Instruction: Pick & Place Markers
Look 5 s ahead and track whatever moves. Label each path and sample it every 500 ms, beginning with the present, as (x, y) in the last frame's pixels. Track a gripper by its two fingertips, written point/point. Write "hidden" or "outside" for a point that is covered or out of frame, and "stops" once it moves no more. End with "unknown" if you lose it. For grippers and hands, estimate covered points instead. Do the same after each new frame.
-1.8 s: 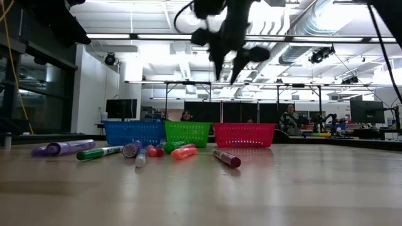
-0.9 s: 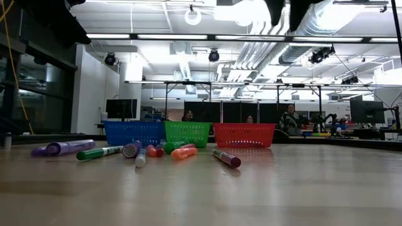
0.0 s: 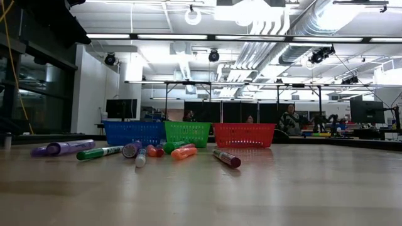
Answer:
blue marker: hidden hidden hidden hidden hidden hidden hidden hidden (374, 95) (282, 65) (201, 29)
robot's left gripper: (90, 42)/(86, 35) (90, 42)/(86, 35) (90, 42)/(86, 35) (90, 43)/(86, 36) (90, 43)/(86, 36) (90, 43)/(86, 36) (90, 43)/(86, 36) (90, 43)/(86, 36) (103, 33)/(99, 25) (121, 26)/(117, 16) (156, 9)/outside
robot's right gripper: outside outside outside outside outside outside outside outside outside (272, 71)/(273, 72) (189, 20)/(190, 22)

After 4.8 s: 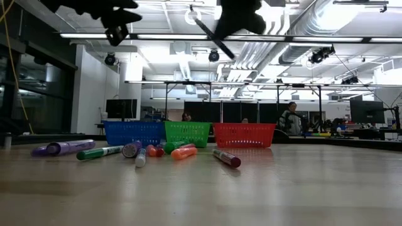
blue marker: (214, 38) (183, 16) (178, 19) (174, 29) (171, 43) (164, 61) (152, 82) (141, 102) (141, 114) (140, 116) hidden
robot's left gripper: (142, 17)/(139, 6) (169, 5)/outside (178, 3)/outside outside (177, 18)/(177, 16) (154, 55)/(156, 53) (145, 81)/(146, 80) (127, 99)/(128, 98) (127, 109)/(128, 108) (127, 113)/(130, 110) (128, 113)/(136, 106)
robot's right gripper: (212, 39)/(213, 40) (178, 6)/(179, 8) (173, 10)/(174, 12) (172, 13)/(172, 15) (181, 17)/(188, 26) (224, 42)/(233, 46) (229, 42)/(237, 46) stops

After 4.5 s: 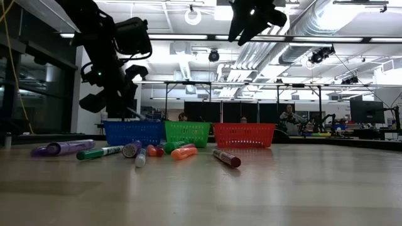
dark red marker: (227, 158) (227, 158) (227, 158) (227, 158) (227, 158) (227, 158) (227, 158) (227, 158) (227, 158) (227, 158) (235, 159)
robot's left gripper: (127, 113)/(130, 110) (128, 113)/(136, 106) (151, 73)/(159, 66) (168, 20)/(171, 10) outside outside outside outside outside outside outside
robot's right gripper: (230, 42)/(239, 45) (231, 43)/(240, 46) (240, 47)/(249, 52) (239, 45)/(250, 51) (223, 47)/(239, 57) (199, 80)/(215, 88) (182, 56)/(193, 64) (187, 67)/(199, 72) (208, 111)/(229, 114) (213, 156)/(240, 157) (237, 169)/(253, 169)

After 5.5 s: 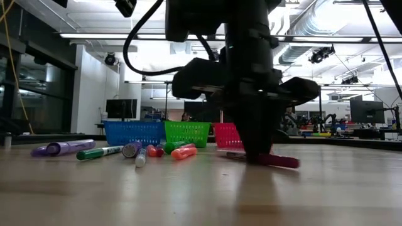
dark red marker: (259, 159) (266, 92) (245, 67) (223, 42) (201, 18) (198, 12) (190, 12) (188, 11) (176, 30) (161, 54) (149, 78)
robot's left gripper: outside outside outside (161, 11)/outside (179, 14)/(180, 3) (182, 7)/outside (181, 1)/outside outside (181, 3)/(182, 1) (167, 43)/(168, 41) (144, 73)/(146, 72)
robot's right gripper: (270, 165)/(272, 165) (257, 93)/(258, 92) (216, 84)/(216, 84) (221, 65)/(221, 65) (206, 23)/(206, 24) (197, 10)/(197, 11) (188, 7)/(188, 8) (185, 9)/(185, 10) (186, 9)/(188, 13) (235, 22)/(240, 23) (245, 15)/(250, 17)

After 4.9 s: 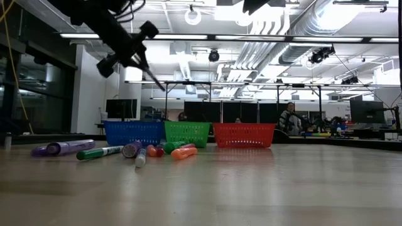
dark red marker: (149, 73) (150, 99) hidden hidden hidden hidden hidden hidden hidden hidden hidden
robot's left gripper: (147, 69)/(148, 67) (138, 98)/(140, 96) (135, 110)/(136, 108) (131, 114)/(140, 107) (140, 92)/(149, 84) (161, 52)/(168, 43) outside outside outside outside outside
robot's right gripper: (244, 15)/(249, 17) (245, 15)/(250, 17) (245, 15)/(250, 17) (245, 15)/(250, 17) (243, 13)/(247, 16) (237, 10)/(241, 17) (233, 9)/(237, 15) (216, 4)/(224, 12) (185, 27)/(199, 36) (169, 81)/(188, 86) (178, 107)/(199, 110)

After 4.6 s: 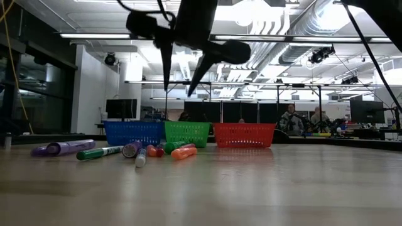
orange highlighter: (184, 153) (184, 153) (184, 153) (184, 153) (194, 152) (210, 151) (222, 111) (232, 45) (234, 46) (240, 62) (237, 68)
robot's right gripper: (169, 89)/(189, 94) (178, 112)/(199, 115) (177, 132)/(199, 134) (179, 152)/(202, 153) (186, 163)/(195, 163) (207, 162)/(210, 161) (233, 106)/(236, 106) (235, 48)/(237, 48) (237, 48)/(239, 49) (245, 64)/(245, 64) (240, 70)/(240, 70)

